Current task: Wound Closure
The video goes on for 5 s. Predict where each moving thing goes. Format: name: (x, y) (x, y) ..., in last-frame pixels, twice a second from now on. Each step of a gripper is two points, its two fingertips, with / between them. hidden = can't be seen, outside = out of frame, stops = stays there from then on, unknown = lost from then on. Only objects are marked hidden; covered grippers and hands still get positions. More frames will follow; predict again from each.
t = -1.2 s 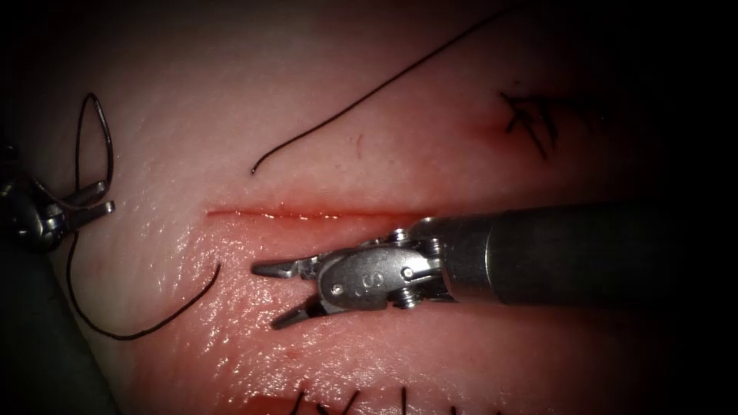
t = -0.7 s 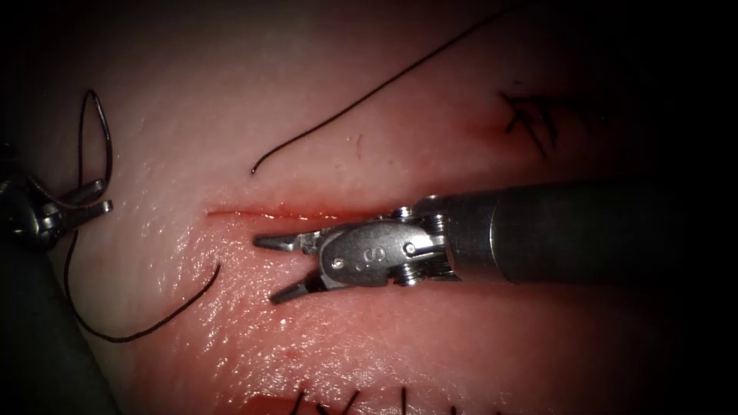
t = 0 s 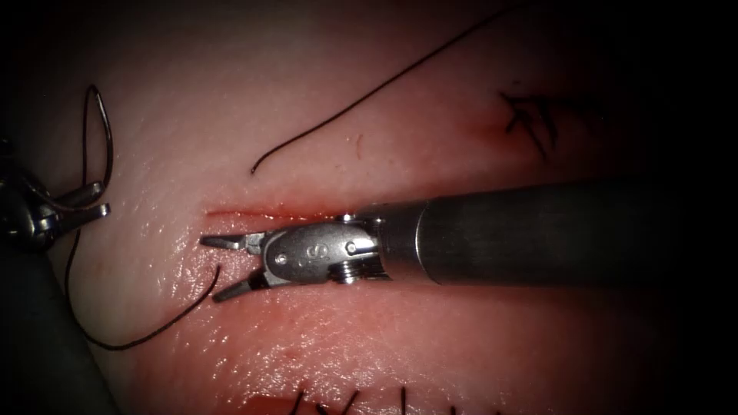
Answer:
black suture thread: (188, 310) (188, 320) (199, 363) (185, 348) (188, 345) (190, 344) (192, 346) (184, 338) (188, 332) (226, 341) (212, 345)
curved suture needle: (110, 141) (110, 141) (119, 140) (121, 140) (115, 131) (111, 125) (112, 123) (114, 123) stops
left gripper: (99, 188)/(108, 209) (101, 190)/(109, 211) (113, 187)/(121, 208) (116, 188)/(124, 209) (107, 180)/(115, 202) (102, 174)/(110, 195) (105, 172)/(113, 193) (107, 173)/(115, 194) stops
right gripper: (201, 240)/(214, 299) (204, 299)/(206, 310) (178, 386)/(180, 398) outside outside (232, 341)/(250, 384) (234, 260)/(251, 322) (202, 253)/(213, 292) (208, 303)/(210, 315) (212, 370)/(216, 383) outside

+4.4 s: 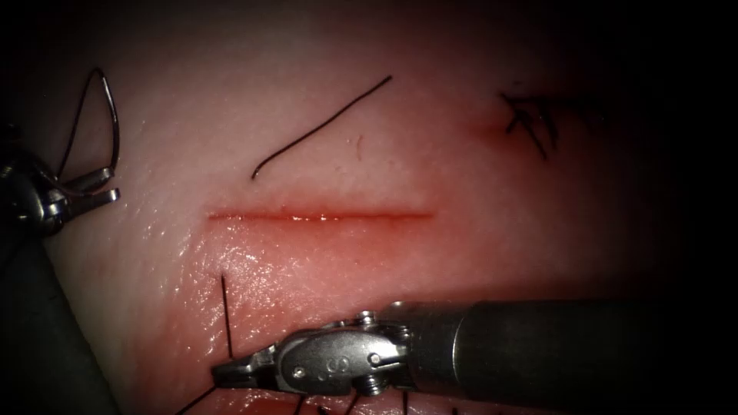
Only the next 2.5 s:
black suture thread: (228, 340) (215, 344) (203, 349) stops
right gripper: (212, 370)/(216, 383) outside outside outside outside (186, 395)/(204, 413)

